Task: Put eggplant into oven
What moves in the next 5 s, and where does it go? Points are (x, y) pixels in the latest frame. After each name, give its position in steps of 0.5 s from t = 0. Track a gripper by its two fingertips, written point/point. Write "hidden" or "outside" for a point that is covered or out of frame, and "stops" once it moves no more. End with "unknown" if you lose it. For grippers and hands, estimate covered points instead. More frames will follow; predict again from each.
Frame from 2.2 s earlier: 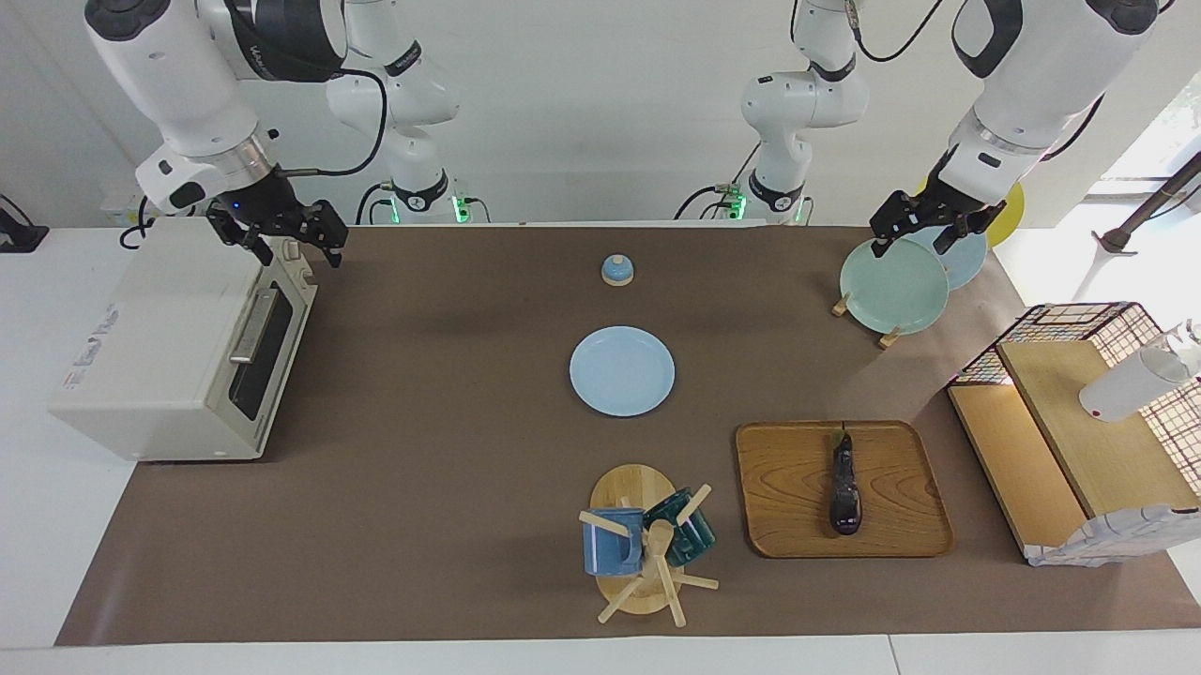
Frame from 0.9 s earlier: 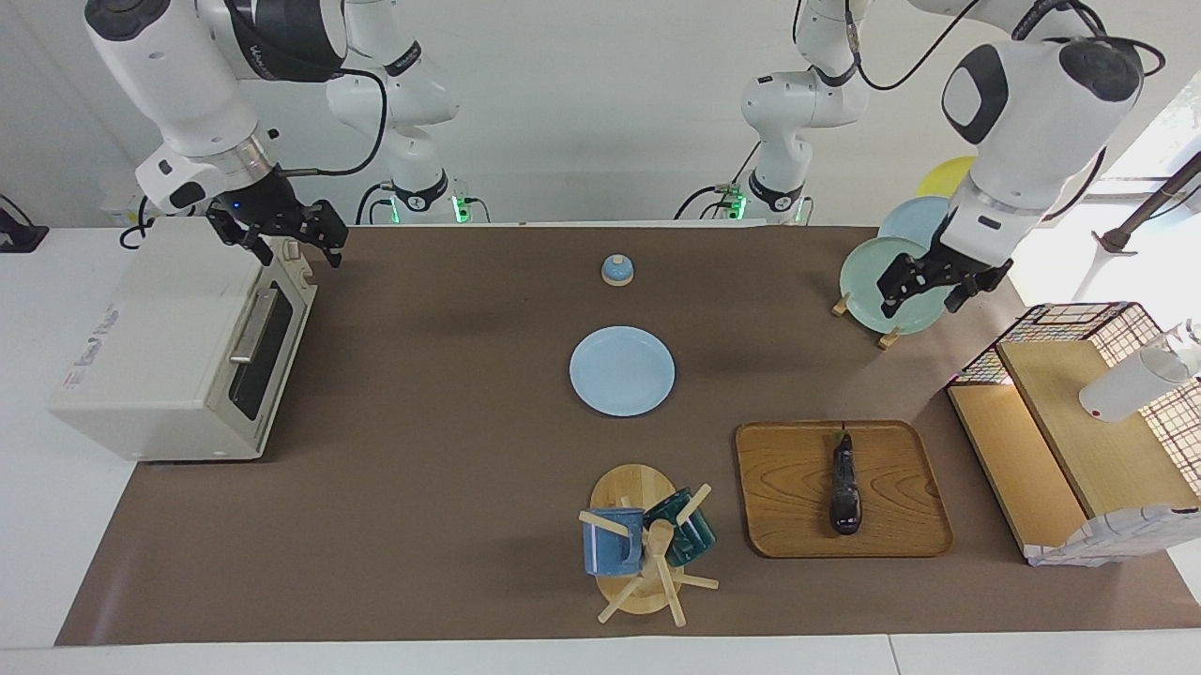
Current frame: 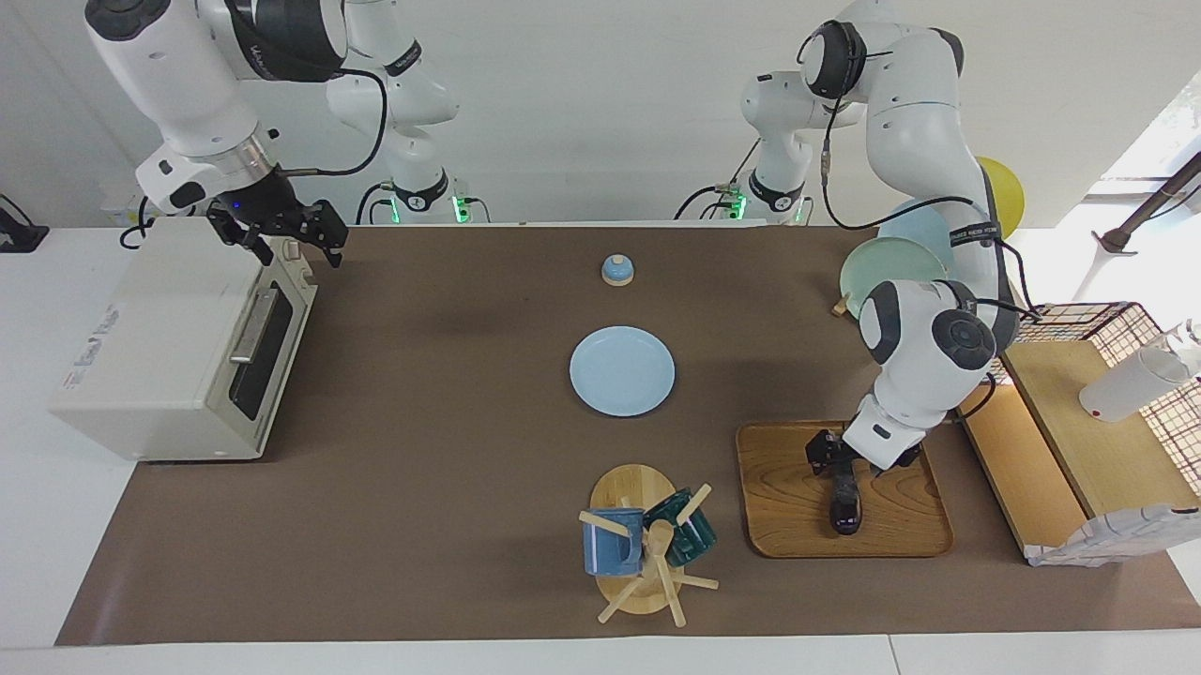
dark purple eggplant: (844, 487) (844, 487) (844, 487) (845, 488) (824, 450) (698, 386) (609, 357) stops
robot's left gripper: (821, 472)/(875, 473) (820, 473)/(874, 477) (824, 476)/(864, 479) (835, 478)/(854, 480) (832, 446)/(850, 447) (667, 368)/(685, 368) (598, 349)/(614, 350) (606, 352)/(622, 353) (617, 355)/(659, 357) (714, 349)/(769, 350) (866, 312)/(926, 310)
robot's right gripper: (270, 260)/(334, 263) (270, 260)/(334, 263) (270, 260)/(334, 263) (270, 260)/(334, 263) (270, 260)/(334, 263) (270, 260)/(334, 263) (270, 260)/(334, 263) (270, 260)/(334, 263) (270, 260)/(334, 263) (270, 261)/(334, 263) (251, 270)/(307, 268)

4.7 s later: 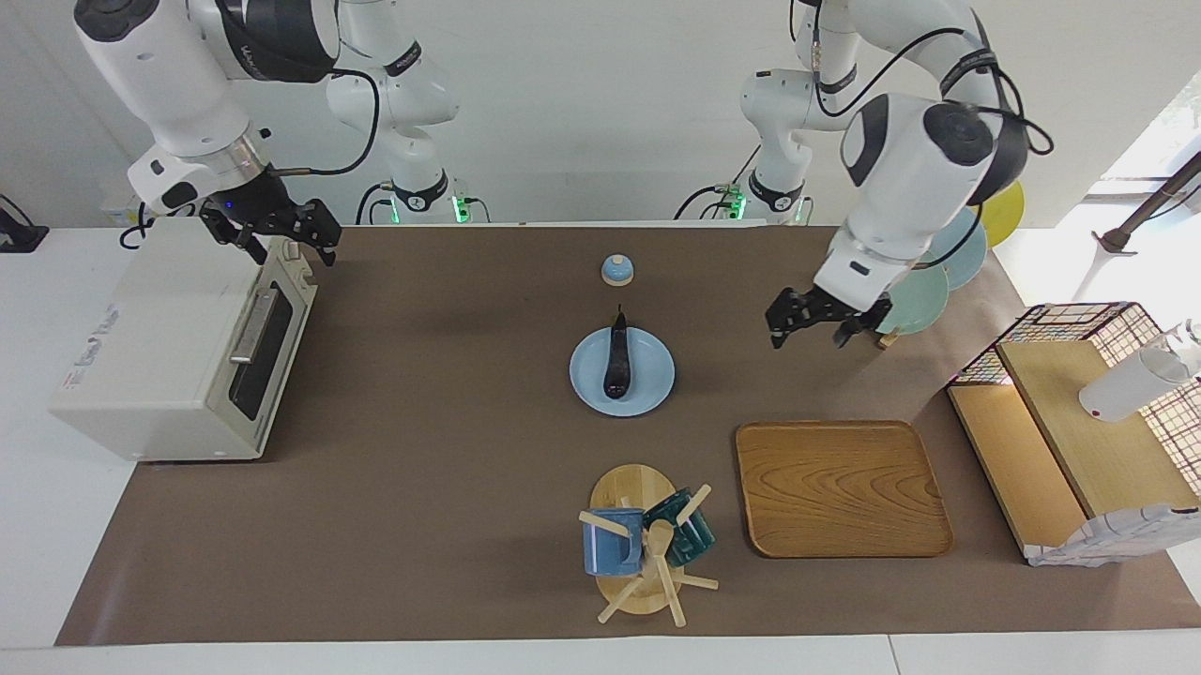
oven door with glass window: (265, 354) (265, 354) (265, 354) (266, 355) (285, 362) (316, 374) (321, 377) stops
robot's left gripper: (774, 346)/(831, 345) (875, 282)/(936, 280) (862, 252)/(921, 250) (874, 252)/(935, 250) (876, 254)/(936, 253) stops
robot's right gripper: (266, 259)/(329, 261) (248, 287)/(287, 285) (253, 315)/(254, 315) (255, 326)/(256, 326) (304, 338)/(304, 338) (367, 379)/(368, 379) (375, 386)/(375, 386) (386, 388)/(387, 388) (479, 366)/(511, 359) (635, 319)/(687, 311) (660, 362)/(700, 356)

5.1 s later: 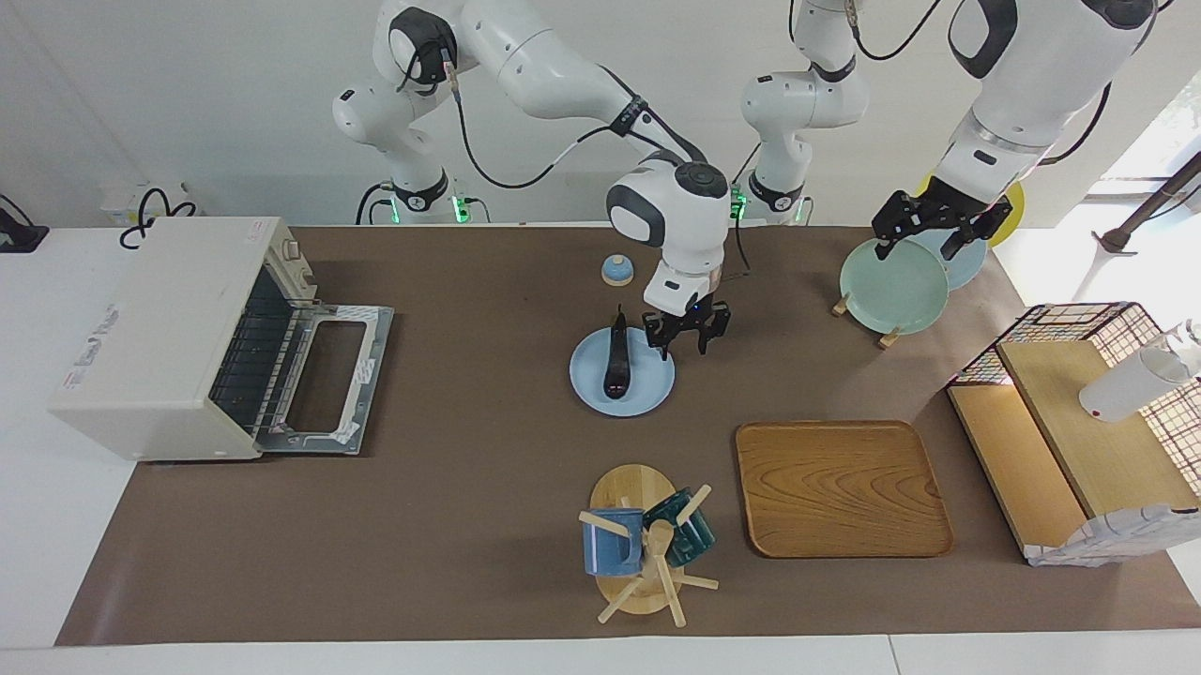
dark purple eggplant: (617, 360) (620, 359) (580, 350) (506, 348) (396, 351) (318, 345) (258, 355) (251, 358) (260, 356) (276, 354) (276, 354)
light blue plate: (621, 371) (627, 368) (595, 357) (504, 351) (385, 352) (312, 343) (264, 350) stops
robot's right gripper: (664, 359)/(700, 354) (663, 362)/(687, 358) (642, 350)/(643, 349) (560, 339)/(561, 339) (442, 339)/(443, 338) (359, 325)/(360, 325) (321, 330)/(322, 330) (312, 334)/(313, 333) (302, 334)/(319, 330) (389, 335)/(390, 335) (423, 366)/(423, 366)

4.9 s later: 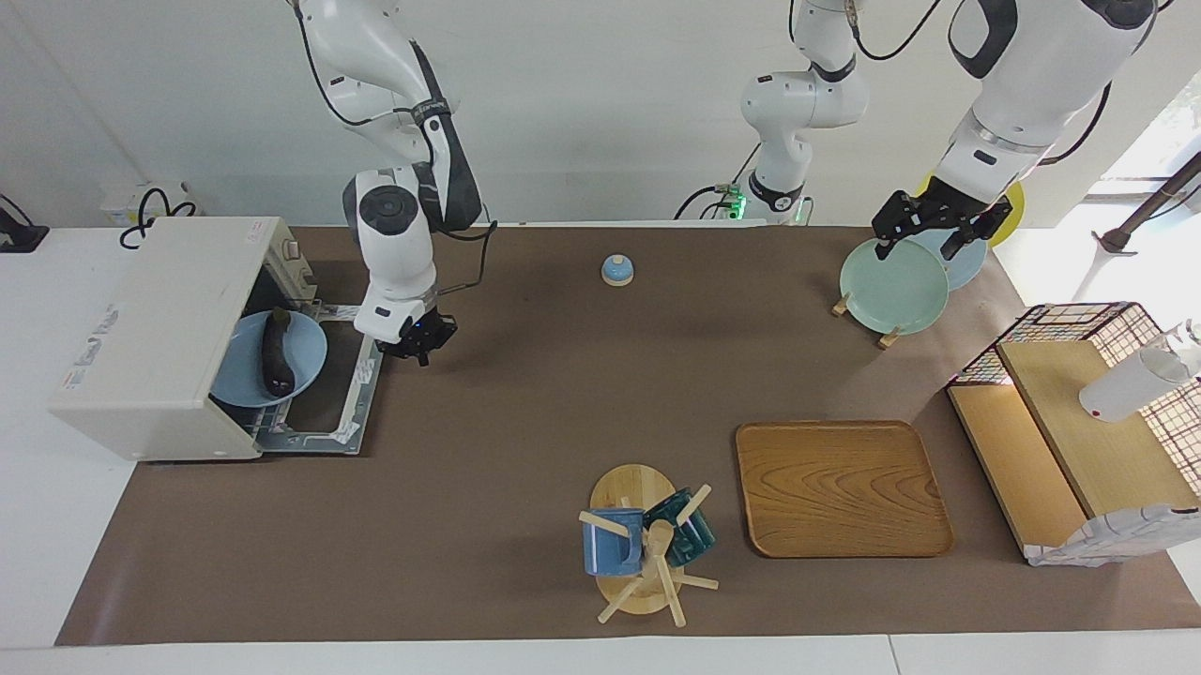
dark purple eggplant: (276, 354) (276, 354) (275, 354) (267, 354) (242, 354) hidden hidden hidden hidden hidden hidden
light blue plate: (267, 358) (267, 358) (266, 358) (260, 357) (234, 353) (215, 352) stops
oven door with glass window: (325, 379) (325, 379) (324, 378) (317, 375) (291, 365) (266, 355) stops
robot's right gripper: (422, 363)/(422, 363) (401, 373)/(402, 373) (387, 378)/(387, 378) (377, 375)/(378, 375) (324, 357)/(324, 357) (248, 338)/(248, 338) (250, 333)/(251, 333) (279, 312)/(304, 306) (244, 272)/(312, 263) (251, 264)/(320, 256) (239, 264)/(307, 261)

